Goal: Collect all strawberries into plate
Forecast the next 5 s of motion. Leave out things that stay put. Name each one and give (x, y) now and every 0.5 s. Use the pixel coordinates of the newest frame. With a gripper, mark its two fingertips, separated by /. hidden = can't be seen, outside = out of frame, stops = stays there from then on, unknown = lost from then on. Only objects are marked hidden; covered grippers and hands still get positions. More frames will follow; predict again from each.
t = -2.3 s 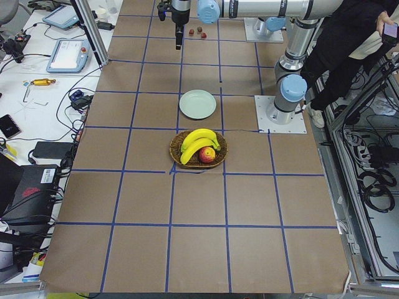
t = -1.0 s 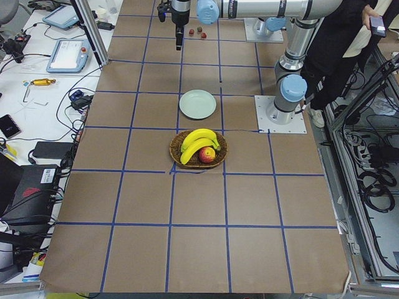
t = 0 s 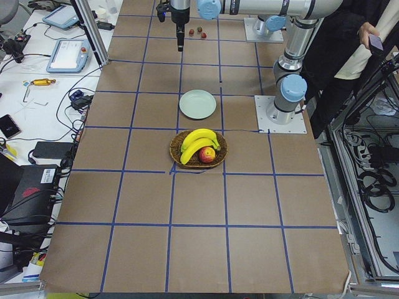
red strawberry: (191, 32) (191, 32) (191, 32) (191, 32) (191, 32) (191, 32) (191, 32) (191, 32) (191, 32) (190, 35) (191, 49)
robot's right gripper: outside outside (187, 3)/outside (188, 12)/(189, 4) (191, 28)/(190, 20) (193, 33)/(191, 26) (193, 35)/(192, 28) (194, 36)/(193, 30) (193, 34)/(193, 32) (191, 38)/(190, 35) (190, 51)/(190, 48)

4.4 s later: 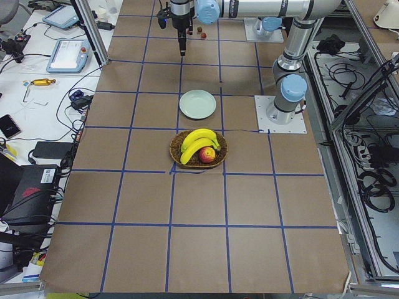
red strawberry: (190, 32) (191, 45) (192, 59) (193, 70) (195, 71) (197, 73) stops
robot's left gripper: (183, 56)/(182, 44) (183, 56)/(182, 44) (183, 56)/(182, 44) (183, 56)/(182, 44) (183, 56)/(182, 44) (182, 53)/(181, 41) (179, 51)/(179, 39) (177, 45)/(180, 32) stops
robot's right gripper: (191, 36)/(191, 33) (190, 46)/(190, 43) (190, 63)/(191, 60) (196, 74)/(196, 71) (202, 77)/(202, 74) (197, 72)/(199, 63) (184, 46)/(188, 37) (181, 32)/(184, 24) (190, 28)/(192, 19) (200, 27)/(200, 19) (204, 29)/(204, 21)

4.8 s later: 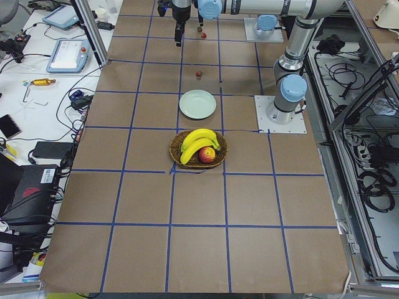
red strawberry: (199, 29) (199, 29) (199, 29) (199, 29) (199, 29) (196, 28) (194, 32) (194, 46) (195, 59) (197, 65) (197, 65)
robot's right gripper: (202, 27)/(202, 19) (204, 31)/(204, 24) (202, 33)/(202, 26) (202, 34)/(202, 28) (202, 32)/(202, 30) (198, 30)/(198, 28) (194, 37)/(194, 35) (194, 55)/(195, 52) (197, 67)/(198, 65) (198, 69)/(200, 64) (197, 62)/(200, 54)

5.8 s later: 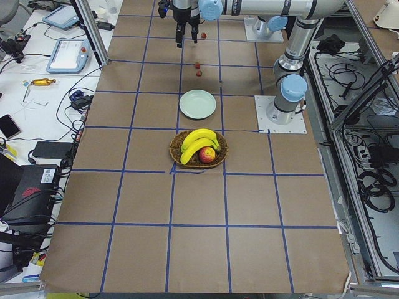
red strawberry: (203, 35) (203, 35) (203, 35) (203, 35) (202, 37) (198, 42) (200, 53) (202, 65) (201, 71) (200, 76) (199, 78)
robot's right gripper: (197, 42)/(198, 33) (203, 40)/(203, 32) (205, 41)/(205, 33) (206, 41)/(206, 35) (205, 39)/(204, 36) (198, 43)/(198, 41) (201, 58)/(202, 56) (203, 70)/(204, 68) (201, 76)/(202, 74) (200, 81)/(201, 79) (199, 81)/(201, 78)

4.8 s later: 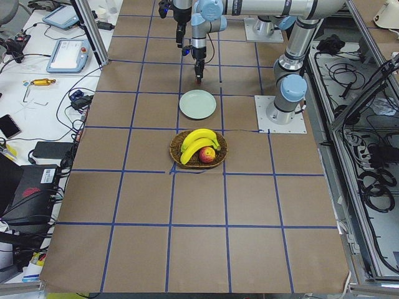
robot's left gripper: (180, 48)/(183, 35) (180, 48)/(183, 35) (180, 48)/(183, 36) (180, 49)/(182, 36) (180, 49)/(183, 37) (182, 52)/(184, 39) (182, 51)/(184, 39) (182, 51)/(184, 39) (182, 52)/(184, 40) (184, 55)/(184, 43) (190, 62)/(185, 50)
robot's right gripper: (200, 82)/(201, 80) (198, 79)/(201, 74) (195, 63)/(199, 56) (188, 37)/(193, 29) (188, 12)/(189, 3) outside outside stops

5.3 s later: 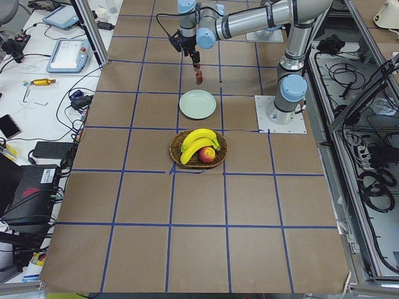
red strawberry: (199, 78) (199, 78) (199, 78) (199, 78) (199, 78) (199, 78) (199, 78) (199, 81) (197, 87) (195, 92) (194, 95)
robot's left gripper: (195, 67)/(187, 58) (203, 72)/(191, 66) (208, 75)/(194, 73) (207, 77)/(193, 76) (206, 80)/(192, 79) (207, 81)/(194, 80) (205, 82)/(197, 81) (201, 80)/(199, 80) (200, 80)/(197, 80) (196, 89)/(193, 89) (198, 105)/(195, 105)

